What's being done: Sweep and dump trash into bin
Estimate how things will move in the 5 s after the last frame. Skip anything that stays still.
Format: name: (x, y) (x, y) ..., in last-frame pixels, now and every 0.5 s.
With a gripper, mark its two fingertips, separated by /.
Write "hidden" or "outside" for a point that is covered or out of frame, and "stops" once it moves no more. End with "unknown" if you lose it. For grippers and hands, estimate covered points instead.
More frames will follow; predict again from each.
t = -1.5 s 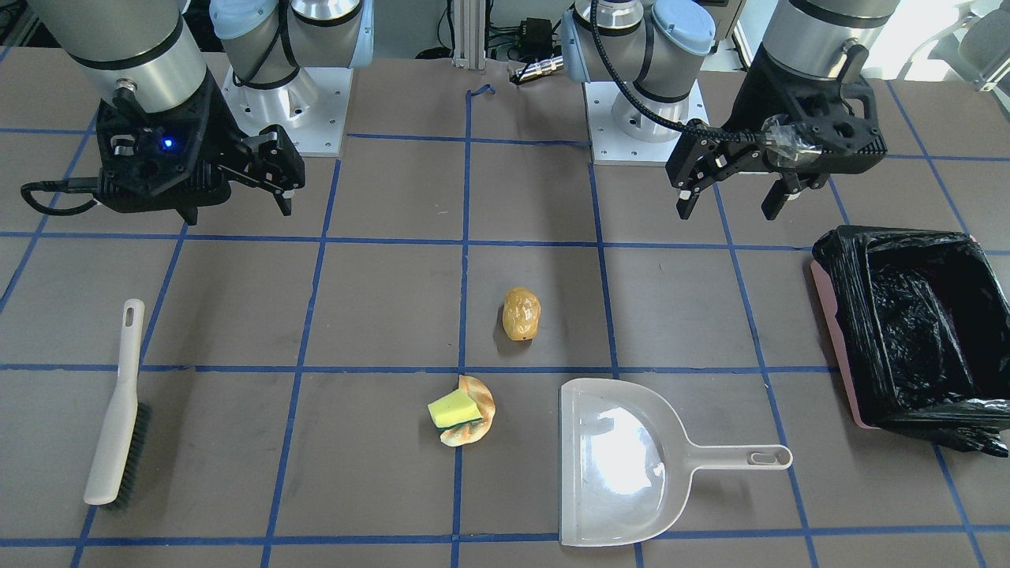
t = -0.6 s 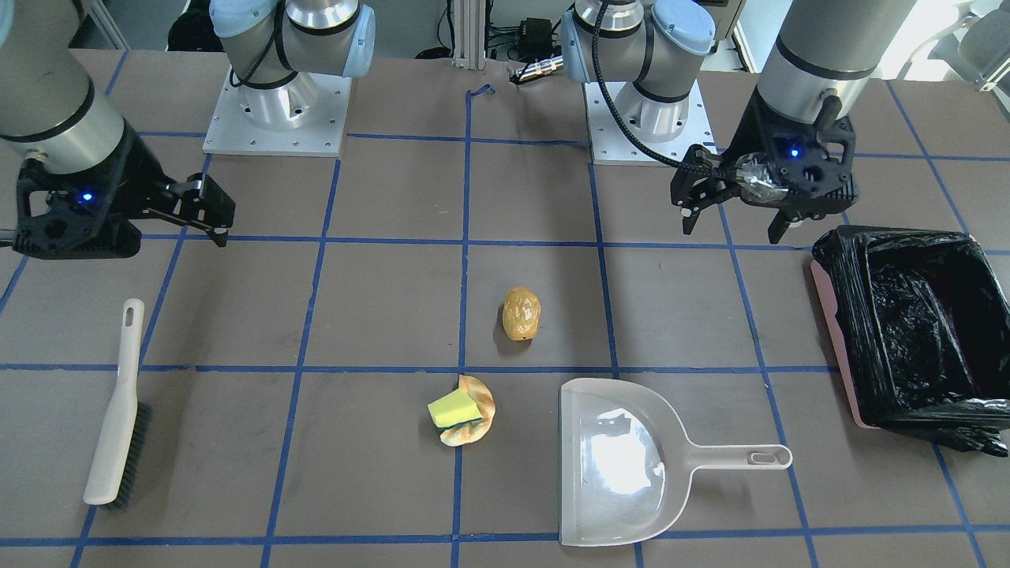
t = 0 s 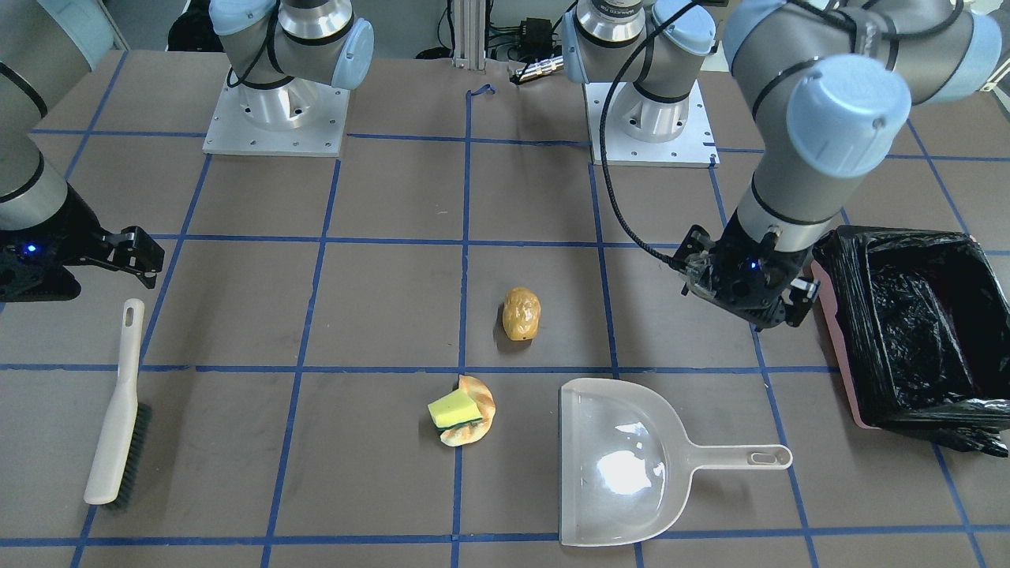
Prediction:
white hand brush: (120, 410) (120, 410) (120, 410) (120, 410) (120, 410) (121, 410) (111, 416) (129, 422) (201, 429) (302, 414) (366, 405)
robot's left gripper: (753, 325)/(687, 292) (752, 416)/(710, 359) (743, 475)/(721, 413) (733, 483)/(715, 422) (739, 482)/(720, 423) (738, 477)/(725, 441) (736, 472)/(728, 450) (737, 473)/(729, 451) (729, 464)/(722, 442) stops
robot's right gripper: (153, 285)/(77, 287) (162, 326)/(92, 329) (163, 341)/(97, 346) (154, 347)/(94, 351) (150, 346)/(106, 349) (141, 347)/(123, 348) (132, 348)/(113, 348) (142, 350)/(122, 350) (220, 352)/(200, 352) (345, 337)/(326, 335) (413, 321)/(395, 318)

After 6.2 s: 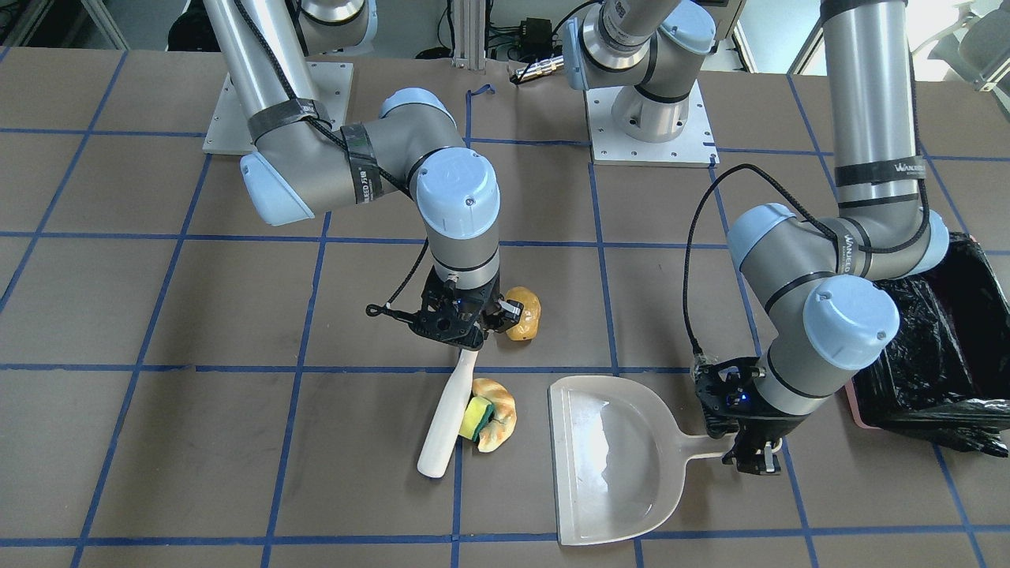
white hand brush: (454, 394) (491, 404) (528, 413) (540, 414) (528, 406) (515, 397) (472, 337) (451, 298) (474, 297) (507, 298) (537, 305)
pale plastic dustpan: (639, 458) (639, 458) (639, 458) (639, 457) (639, 457) (639, 455) (636, 392) (632, 343) (626, 323) stops
brown potato: (521, 314) hidden hidden hidden hidden (521, 314) (521, 314) (521, 314) (522, 314) (545, 323) (583, 341)
yellow sponge: (477, 417) (515, 421) (554, 425) (578, 428) (589, 429) (600, 430) (601, 370) (599, 324) (591, 305) (592, 297) (599, 303)
curved croissant: (496, 415) (535, 418) (574, 421) (597, 423) (603, 422) (609, 421) (610, 363) (608, 318) (601, 298) stops
robot's left gripper: (725, 461)/(719, 440) (725, 461)/(719, 440) (725, 461)/(720, 439) (726, 461)/(720, 439) (726, 461)/(720, 440) (728, 461)/(722, 439) (733, 419)/(729, 398) (707, 344)/(705, 326) (695, 318)/(693, 301) (695, 326)/(692, 309) (694, 328)/(691, 311)
robot's right gripper: (483, 331)/(468, 327) (517, 344)/(501, 340) (550, 347)/(534, 344) (591, 347)/(574, 343) (585, 337)/(568, 333) (541, 321)/(523, 318) (494, 269)/(477, 264) (464, 224)/(448, 220) (485, 229)/(470, 226) (530, 240)/(515, 238) (569, 238)/(554, 236)

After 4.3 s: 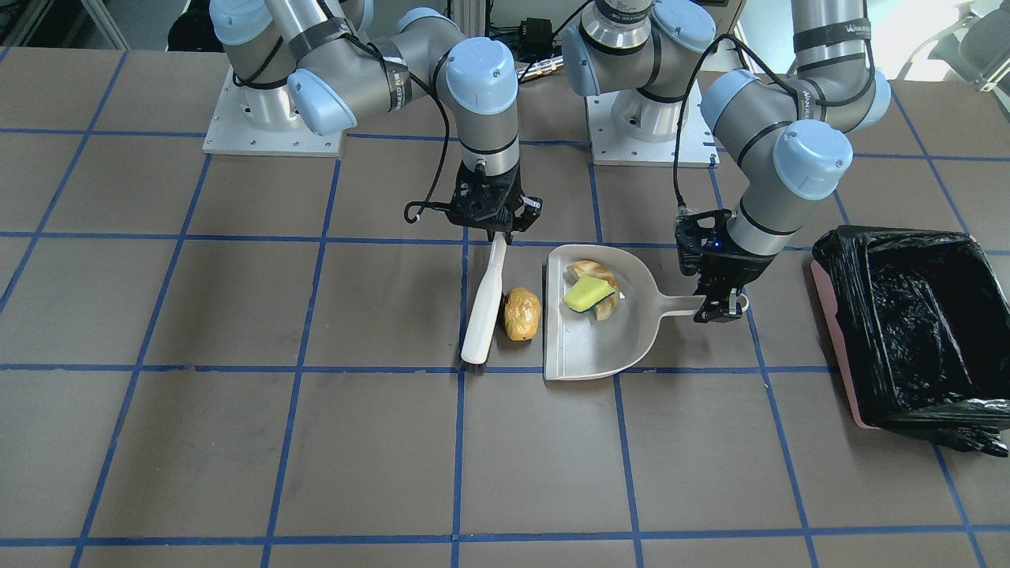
white hand brush: (488, 297) (536, 301) (527, 311) (512, 321) (349, 354) (180, 388) (79, 413) (89, 420) (101, 417) (113, 415) (115, 412)
pale plastic dustpan: (622, 311) (620, 319) (619, 321) (619, 322) (673, 337) (730, 353) (813, 333) (899, 290) (940, 280) (980, 271) (995, 281)
brown potato: (522, 314) (578, 337) (582, 346) (579, 353) (639, 375) (702, 397) (793, 376) (881, 329) (923, 321) (966, 312) (939, 342)
yellow sponge: (587, 293) (599, 302) (599, 304) (598, 306) (649, 318) (703, 331) (783, 311) (868, 269) (917, 261) (965, 252) (939, 295)
curved croissant: (597, 286) (602, 294) (602, 296) (601, 297) (648, 307) (698, 318) (775, 299) (857, 260) (908, 250) (958, 240) (926, 270)
robot's left gripper: (696, 321)/(693, 304) (694, 328)/(691, 311) (694, 328)/(691, 311) (694, 330)/(691, 313) (741, 348)/(735, 330) (824, 348)/(812, 329) (904, 327)/(890, 308) (990, 287)/(976, 270) outside outside outside
robot's right gripper: (509, 238)/(495, 236) (558, 240)/(543, 238) (573, 239)/(558, 237) (534, 256)/(517, 254) (407, 276)/(388, 274) (217, 312)/(195, 311) (101, 339)/(79, 338) (118, 350)/(98, 349) (136, 347)/(117, 346) stops

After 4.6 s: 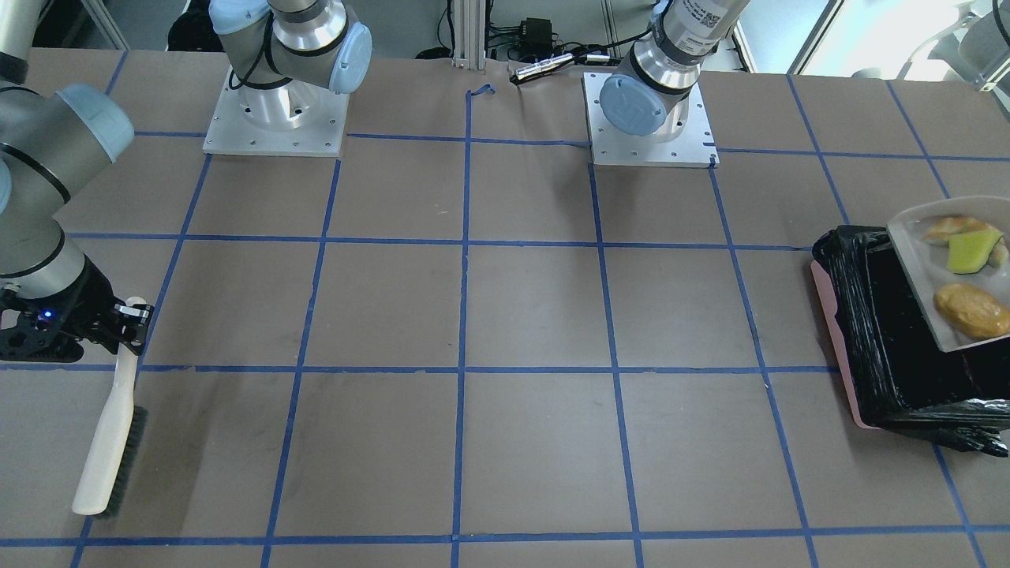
white hand brush: (115, 415) (115, 412) (116, 408) (121, 402) (127, 396) stops
pale plastic dustpan: (986, 270) (997, 283) (1003, 299) (933, 363) (864, 427) (799, 470) (746, 465) (693, 460) (666, 457) stops
brown potato: (972, 311) (933, 347) (896, 382) (896, 382) (896, 382) (896, 382) hidden hidden hidden hidden (896, 382)
yellow sponge: (972, 251) (933, 302) (896, 350) (895, 350) (893, 349) (892, 349) hidden hidden hidden hidden (892, 349)
curved croissant: (966, 238) (919, 276) (876, 311) (876, 311) (876, 311) (876, 311) hidden hidden hidden hidden hidden
robot's left gripper: outside outside outside outside outside (884, 469)/(871, 446) (785, 470)/(778, 448) (762, 471)/(756, 449) (752, 471)/(747, 449) (748, 471)/(742, 447) (753, 471)/(727, 409)
robot's right gripper: (141, 349)/(122, 348) (135, 347)/(116, 347) (139, 343)/(121, 343) (145, 340)/(127, 340) (148, 339)/(122, 339) (153, 340)/(99, 338) (122, 335)/(54, 334) (155, 315)/(73, 317) (230, 285)/(145, 285) (271, 233)/(184, 233) (293, 202)/(207, 204)

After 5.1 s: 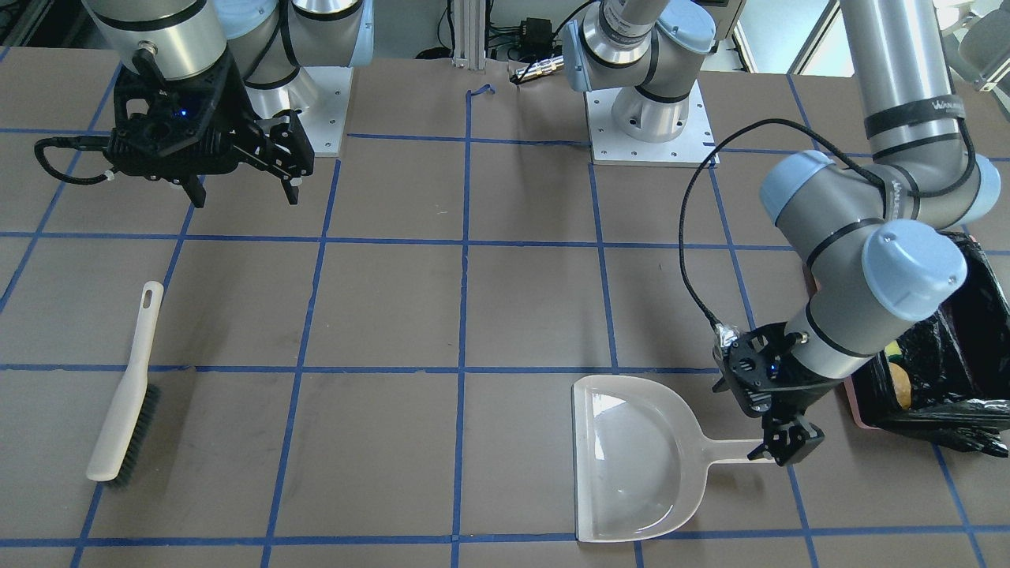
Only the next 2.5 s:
robot's left gripper: (749, 456)/(718, 394) (749, 342)/(700, 292) (755, 252)/(689, 221) (773, 229)/(697, 222) (725, 216)/(646, 215) (719, 211)/(641, 210)

